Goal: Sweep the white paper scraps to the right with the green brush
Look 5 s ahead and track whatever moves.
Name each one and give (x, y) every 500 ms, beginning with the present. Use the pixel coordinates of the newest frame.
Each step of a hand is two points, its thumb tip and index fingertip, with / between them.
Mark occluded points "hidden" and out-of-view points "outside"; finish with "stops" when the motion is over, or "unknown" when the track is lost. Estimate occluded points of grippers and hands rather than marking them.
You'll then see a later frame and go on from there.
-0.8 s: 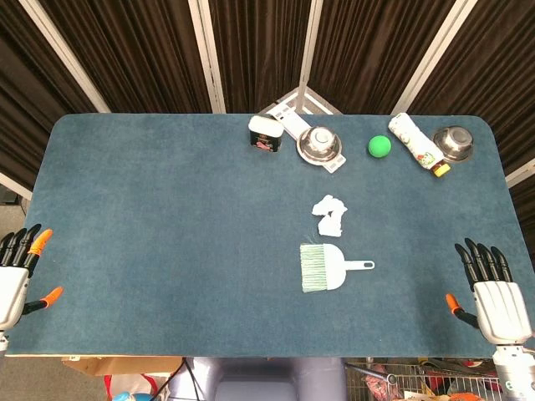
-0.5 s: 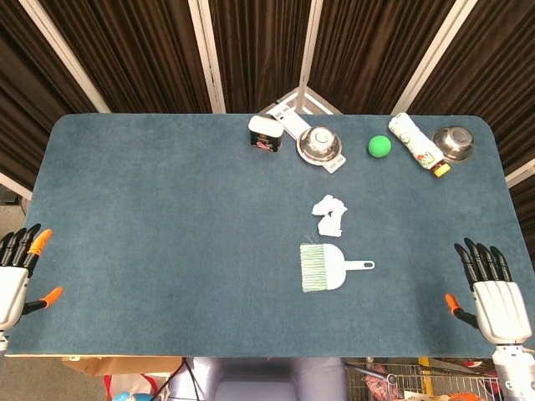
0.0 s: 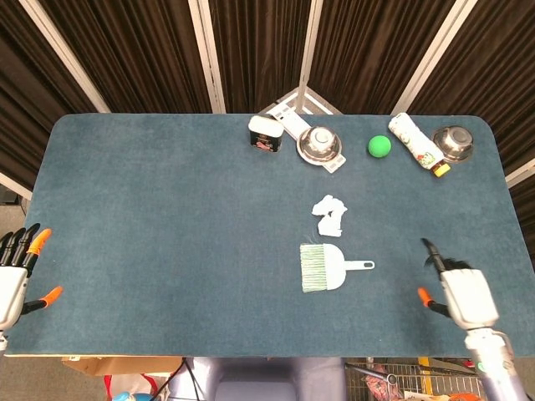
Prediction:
green hand brush: (330, 267) (330, 267) (330, 267) (330, 267) (331, 267) (329, 257) (325, 246) (321, 230) (350, 209) (404, 184) (377, 197)
white paper scrap: (324, 206) (324, 206) (324, 206) (324, 206) (324, 206) (324, 206) (324, 206) (324, 206) hidden (371, 190) hidden
white paper scrap: (325, 226) (325, 226) (325, 226) (325, 226) (325, 226) (325, 226) (325, 226) hidden hidden (358, 204) (358, 204)
white paper scrap: (339, 207) (339, 207) (339, 207) (339, 207) (339, 207) (339, 207) (339, 207) (339, 207) hidden (378, 205) hidden
white paper scrap: (334, 225) (334, 225) (334, 225) (334, 225) (334, 225) (334, 225) (334, 225) hidden hidden (386, 210) (393, 217)
right robot hand: (420, 289)/(423, 239) (365, 284)/(361, 253) (355, 276)/(353, 248) (349, 272)/(347, 246) (349, 273)/(349, 251) (348, 262)/(346, 241) (344, 249)/(341, 228) (339, 231)/(335, 211) (364, 211)/(359, 191) (415, 186)/(410, 166) (389, 196)/(385, 176)

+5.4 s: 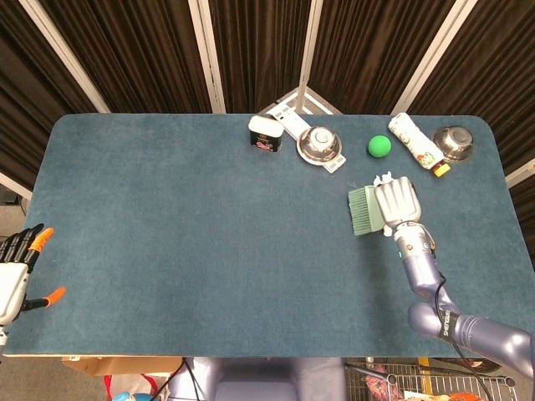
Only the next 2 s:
green hand brush: (374, 208) (409, 197) (436, 185) (370, 225) (328, 246)
white paper scrap: (392, 225) (404, 221) (422, 209) stops
right robot hand: (382, 208)/(377, 189) (418, 198)/(412, 179) (449, 188)/(446, 167) (391, 229)/(387, 206) (349, 250)/(343, 226)

